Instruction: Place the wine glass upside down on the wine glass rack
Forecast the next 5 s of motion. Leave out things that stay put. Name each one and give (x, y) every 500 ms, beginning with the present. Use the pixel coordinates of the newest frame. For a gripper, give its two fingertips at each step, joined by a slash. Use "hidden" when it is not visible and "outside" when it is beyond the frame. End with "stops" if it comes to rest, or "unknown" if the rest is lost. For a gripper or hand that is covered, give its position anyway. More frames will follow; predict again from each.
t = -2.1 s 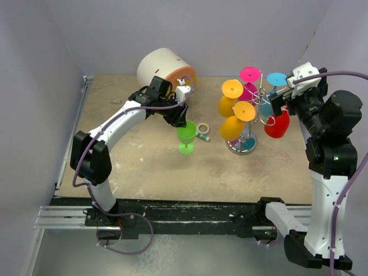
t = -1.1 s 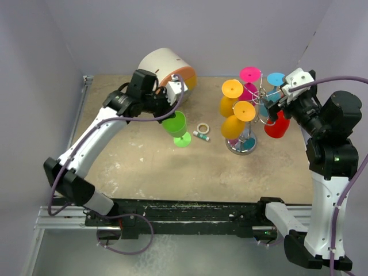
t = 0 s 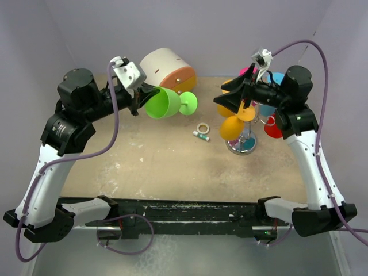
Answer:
green plastic wine glass: (167, 103) (166, 99) (165, 97) (166, 96) (167, 96) (169, 99) (177, 99) (195, 111) (221, 146) (247, 152) (261, 144)
robot's left gripper: (160, 89)/(160, 89) (159, 85)/(159, 85) (158, 83)/(158, 83) (160, 83)/(160, 83) (162, 83)/(162, 83) (160, 85)/(162, 87) (141, 79)/(154, 94) (119, 73)/(142, 93) (118, 75)/(141, 94) (122, 74)/(144, 93) (123, 74)/(145, 94)
robot's right gripper: (214, 98)/(220, 87) (196, 98)/(202, 94) (192, 97)/(196, 94) (191, 96)/(193, 94) (189, 96)/(190, 95) (192, 92)/(192, 92) (204, 81)/(204, 81) (221, 80)/(221, 80) (241, 114)/(241, 114) (271, 129)/(271, 129) (287, 127)/(287, 127)

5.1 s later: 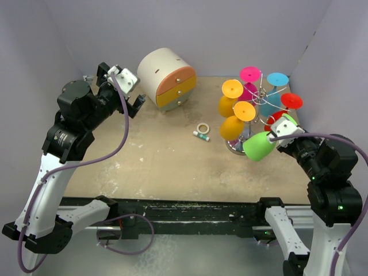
green plastic wine glass: (263, 143) (261, 136) (256, 130) (250, 132) (250, 131) (251, 137) (253, 141) (255, 142) (259, 139) stops
robot's right gripper: (290, 126)/(290, 126) (290, 116)/(290, 116) (278, 108)/(278, 108) (271, 109)/(271, 109) (271, 108)/(271, 108) (272, 113)/(272, 113) (276, 119)/(276, 119) (276, 122)/(277, 121) (273, 128)/(281, 117) (273, 135)/(290, 113) (267, 135)/(284, 113)

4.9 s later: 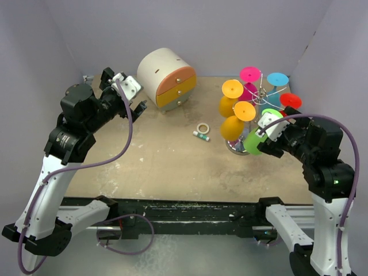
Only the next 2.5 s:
robot's left gripper: (126, 78)/(146, 99) (120, 79)/(142, 98) (99, 83)/(126, 89) (90, 88)/(118, 91) (90, 90)/(118, 94) (89, 90)/(117, 94)
robot's right gripper: (268, 136)/(285, 113) (261, 118)/(286, 99) (284, 82)/(314, 81) (289, 83)/(321, 81) (289, 94)/(322, 92) (291, 96)/(323, 94)

